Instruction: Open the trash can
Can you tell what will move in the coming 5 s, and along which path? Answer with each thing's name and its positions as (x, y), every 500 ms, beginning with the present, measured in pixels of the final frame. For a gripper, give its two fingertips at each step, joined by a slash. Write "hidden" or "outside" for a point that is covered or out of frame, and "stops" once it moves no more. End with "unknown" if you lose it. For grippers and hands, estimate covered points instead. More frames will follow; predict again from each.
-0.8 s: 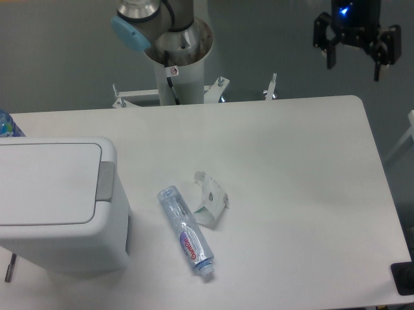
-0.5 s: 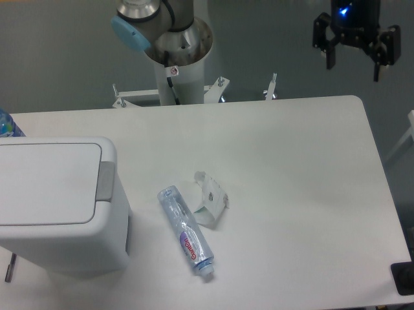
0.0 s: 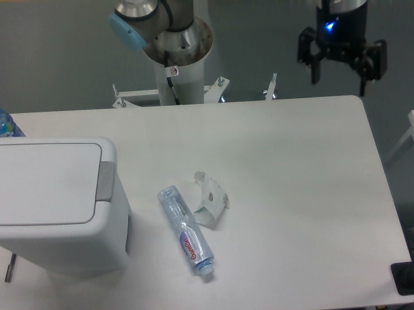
gripper: (353, 99)/(309, 87) (299, 130)/(251, 125) (234, 153)/(184, 150) (170, 184)/(117, 179) (153, 193)/(100, 187) (150, 197)/(97, 191) (150, 199)/(99, 193) stops

